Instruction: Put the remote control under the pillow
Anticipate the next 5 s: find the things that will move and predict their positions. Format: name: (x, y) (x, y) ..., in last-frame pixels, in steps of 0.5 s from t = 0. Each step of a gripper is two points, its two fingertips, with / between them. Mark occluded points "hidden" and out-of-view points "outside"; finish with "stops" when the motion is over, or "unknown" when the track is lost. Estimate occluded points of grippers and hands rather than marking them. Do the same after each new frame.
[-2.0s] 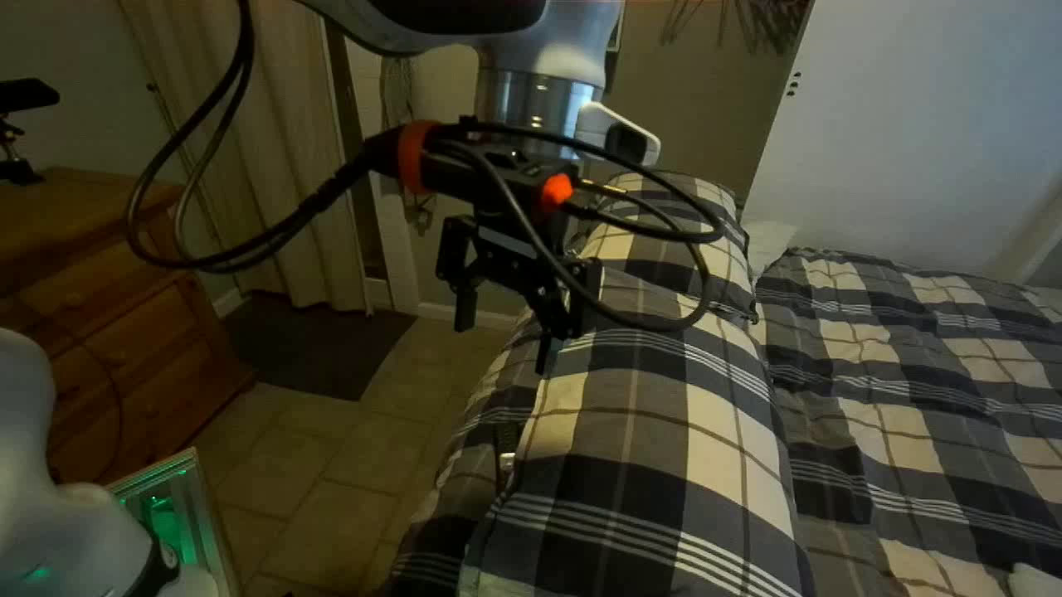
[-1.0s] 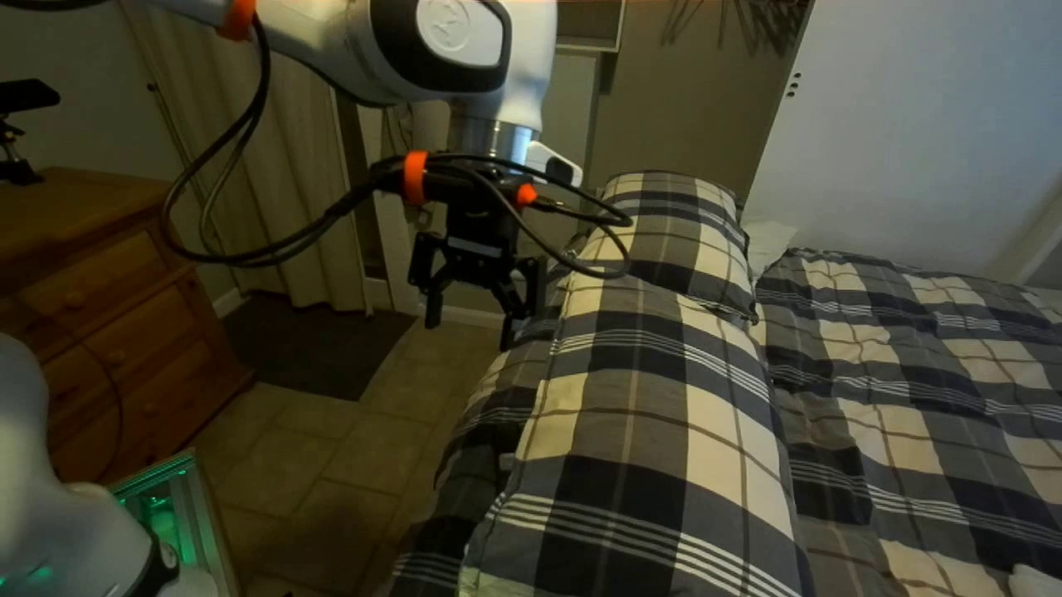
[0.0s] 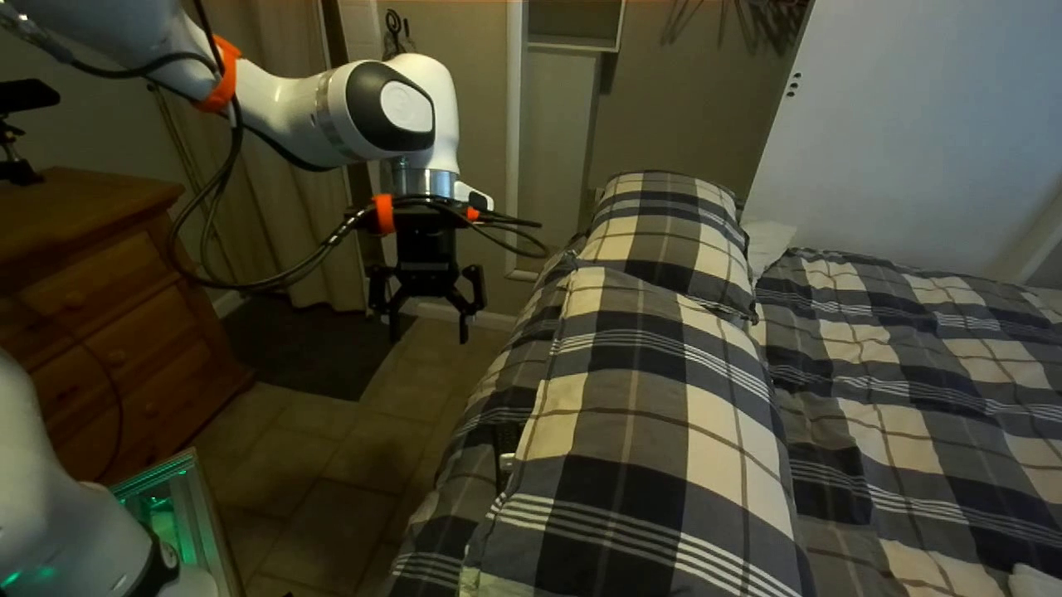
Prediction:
gripper: (466, 342)/(403, 342) (466, 342)/(403, 342) (480, 376)/(419, 384) (493, 376)/(441, 391) (511, 404)/(461, 416) (514, 408)/(464, 420) (513, 419)/(466, 430) (520, 430)/(475, 441) (522, 436)/(486, 446) (525, 439)/(489, 448) (521, 442)/(495, 448)

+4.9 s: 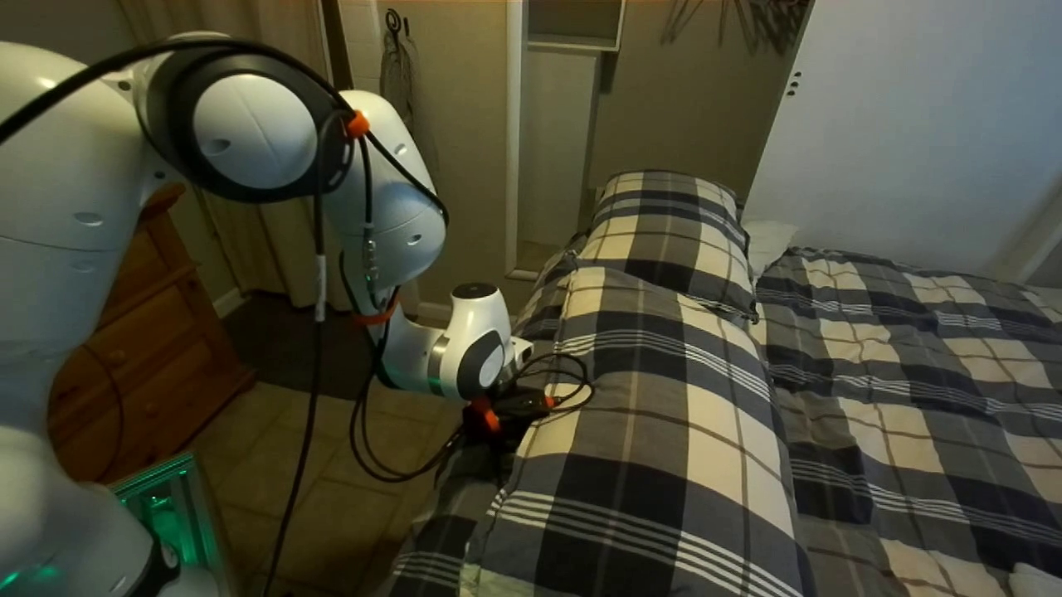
gripper: (521, 442)/(496, 448) (520, 440)/(495, 446) (515, 431)/(490, 438) (506, 415)/(482, 423) (507, 417)/(480, 428) (524, 428)/(481, 444) (518, 440)/(475, 456) (516, 440)/(474, 455) (516, 440)/(474, 456) (508, 448)/(481, 458) (507, 449)/(483, 457)

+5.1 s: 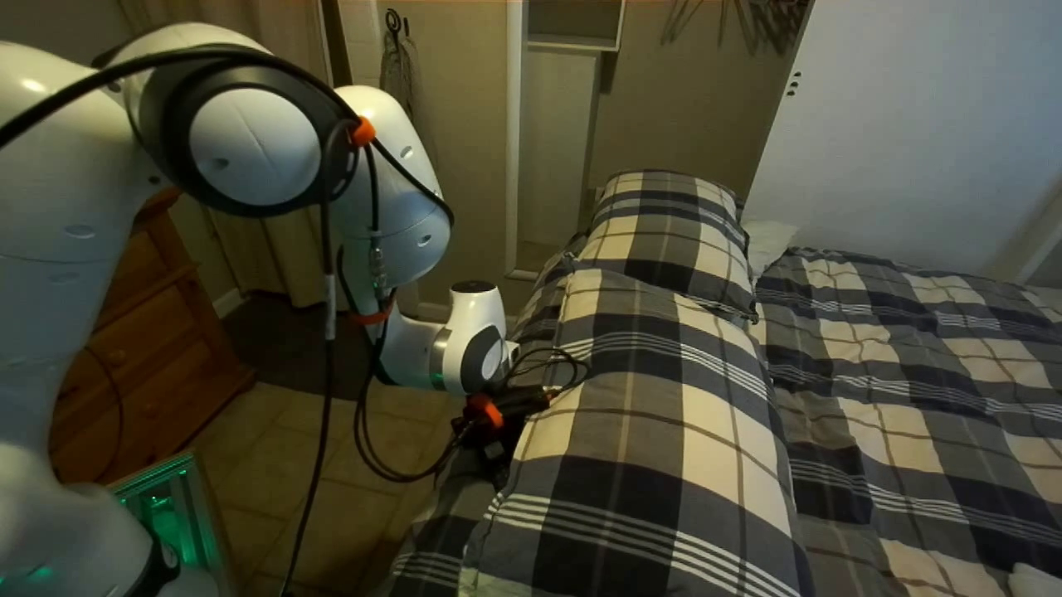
gripper: (507, 448)/(483, 457) (492, 438)/(469, 447) (506, 432)/(485, 445) (529, 417)/(513, 435) (541, 409)/(527, 428) (554, 393)/(537, 412) (573, 387)/(551, 402) (579, 403)/(554, 411) (592, 399)/(567, 404) (599, 396)/(559, 402) (591, 389)/(547, 395)

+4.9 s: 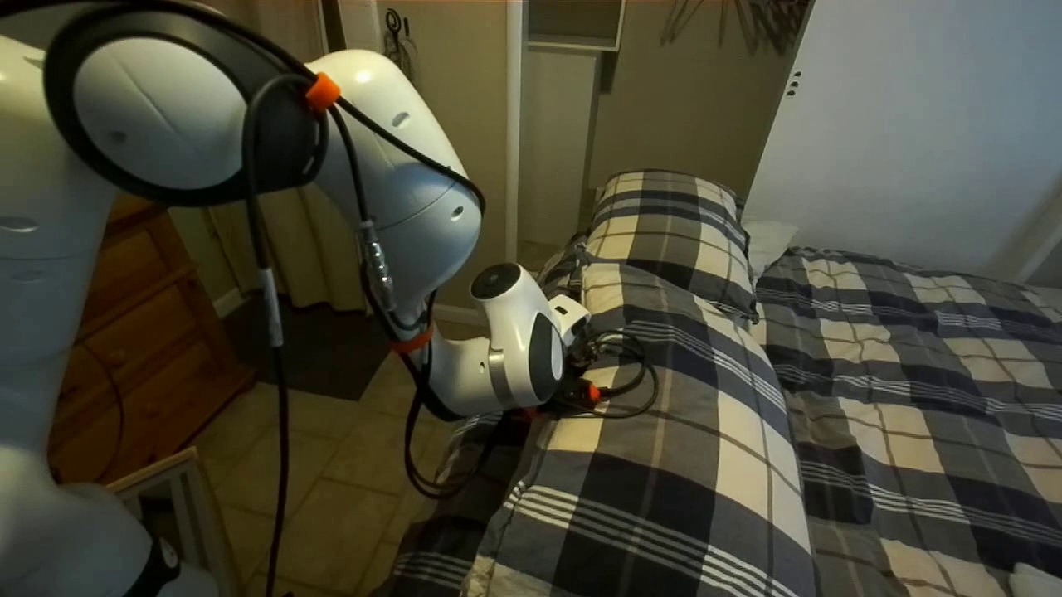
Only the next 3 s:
gripper: (594, 391)/(549, 397) (562, 384)/(519, 388) (523, 379)/(481, 380) (525, 358)/(481, 358) (539, 330)/(495, 332) (535, 303)/(493, 306) (520, 285)/(481, 283)

